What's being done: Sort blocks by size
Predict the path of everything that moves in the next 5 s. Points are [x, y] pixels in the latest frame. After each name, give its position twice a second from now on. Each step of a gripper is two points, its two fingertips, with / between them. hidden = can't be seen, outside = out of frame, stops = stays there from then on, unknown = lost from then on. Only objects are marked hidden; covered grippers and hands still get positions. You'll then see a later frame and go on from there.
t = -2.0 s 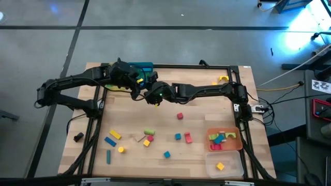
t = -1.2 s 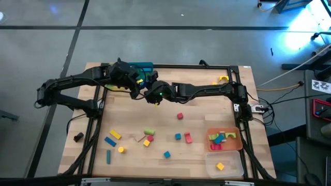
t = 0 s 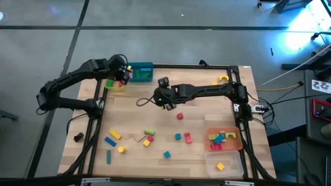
red cube: [180, 116] hidden hidden [180, 116] hidden hidden hidden hidden [231, 168] stops
robot's left gripper: [117, 71]/[120, 73] [113, 73]/[117, 75] [116, 74]/[121, 77] [118, 74]/[122, 77] [132, 76]/[135, 79] [149, 78]/[150, 82] [152, 86]/[153, 91] [156, 95]/[156, 99] [164, 117]/[163, 122] [161, 120]/[160, 123] [147, 112]/[147, 115]
robot's right gripper: [163, 95]/[161, 87] [180, 115]/[177, 108] [181, 118]/[178, 110] [182, 118]/[180, 112] [183, 118]/[182, 114] [196, 134]/[196, 130] [218, 165]/[219, 160] [225, 173]/[228, 163] [209, 159]/[213, 150] [181, 142]/[183, 132] [179, 140]/[179, 131]

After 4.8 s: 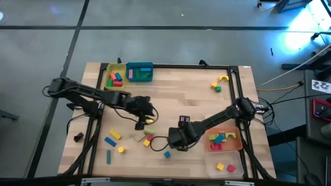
robot's left gripper: [154, 116]/[154, 119] [139, 110]/[139, 113] [134, 108]/[133, 111] [133, 106]/[133, 109] [133, 104]/[133, 106] [133, 104]/[133, 106] [133, 104]/[133, 106] [133, 104]/[133, 106] [133, 100]/[133, 103] [129, 98]/[129, 100] [127, 98]/[127, 100]
robot's right gripper: [179, 137]/[180, 128] [178, 139]/[178, 130] [178, 138]/[178, 132] [185, 140]/[185, 136] [208, 155]/[209, 149] [217, 165]/[218, 158] [203, 153]/[205, 145] [181, 134]/[186, 130] [181, 132]/[186, 128] [186, 134]/[191, 131] [186, 136]/[191, 133]

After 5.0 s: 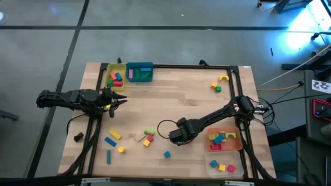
red arch block: [189, 138] [189, 139] [193, 140] [202, 143] [208, 143] hidden hidden hidden [216, 147] stops
robot's left gripper: [127, 98]/[127, 100] [127, 98]/[127, 100] [127, 98]/[127, 100] [127, 99]/[128, 102] [134, 107]/[134, 110] [141, 106]/[140, 109] [141, 116]/[140, 119] [122, 128]/[122, 131] [114, 133]/[117, 136] [119, 144]/[124, 147] [118, 147]/[124, 150]
robot's right gripper: [186, 136]/[191, 133] [184, 137]/[189, 134] [189, 140]/[192, 137] [198, 142]/[200, 137] [209, 147]/[210, 142] [217, 143]/[218, 138] [219, 144]/[219, 135] [215, 140]/[216, 130] [210, 132]/[211, 122] [207, 130]/[208, 120] [204, 131]/[204, 122]

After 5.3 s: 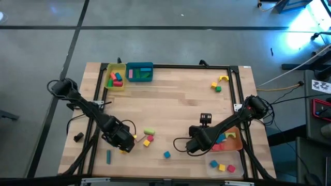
robot's left gripper: [118, 147]/[124, 150] [120, 147]/[125, 150] [120, 147]/[125, 150] [119, 147]/[125, 150] [119, 147]/[124, 150] [122, 150]/[127, 153] [125, 151]/[127, 153] [138, 117]/[141, 119] [119, 74]/[123, 75] [113, 70]/[118, 72] [120, 75]/[124, 78]
robot's right gripper: [204, 131]/[204, 122] [202, 132]/[203, 123] [202, 132]/[202, 123] [201, 133]/[201, 123] [200, 134]/[201, 124] [200, 134]/[201, 124] [198, 135]/[199, 125] [189, 142]/[186, 132] [183, 146]/[180, 135] [179, 150]/[177, 139] [175, 161]/[171, 151]

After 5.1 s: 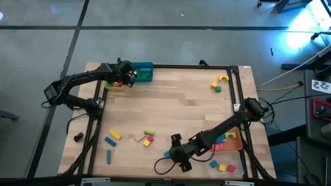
robot's left gripper: [121, 75]/[125, 78] [125, 76]/[130, 79] [132, 78]/[136, 82] [135, 83]/[139, 87] [139, 91]/[141, 96] [140, 107]/[141, 112] [137, 120]/[138, 126] [135, 133]/[135, 139] [138, 134]/[139, 139] [140, 133]/[141, 139] [140, 134]/[142, 139]
robot's right gripper: [173, 161]/[170, 150] [168, 159]/[164, 149] [167, 157]/[165, 151] [175, 154]/[174, 149] [200, 163]/[201, 157] [217, 167]/[218, 162] [218, 166]/[220, 159] stops

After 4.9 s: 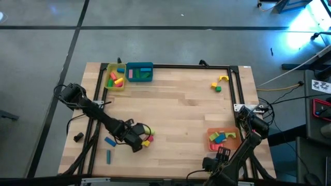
pale pink rectangular block: [140, 137] [140, 137] [140, 137] hidden hidden hidden hidden hidden [133, 70] stops
robot's left gripper: [140, 134]/[142, 139] [141, 135]/[143, 141] [139, 135]/[140, 139] [139, 116]/[140, 119] [137, 74]/[140, 77] [135, 67]/[138, 70] [132, 66]/[137, 69] [148, 76]/[150, 81] [150, 114]/[148, 120] [149, 127]/[147, 133] [149, 130]/[147, 135]
robot's right gripper: [219, 167]/[221, 159] [219, 167]/[221, 159] [215, 163]/[217, 156] [199, 148]/[200, 140] [187, 140]/[186, 133] [165, 140]/[167, 132] [153, 132]/[155, 125] [171, 122]/[172, 115] [184, 101]/[185, 94] [195, 83]/[198, 76] [207, 79]/[211, 73]

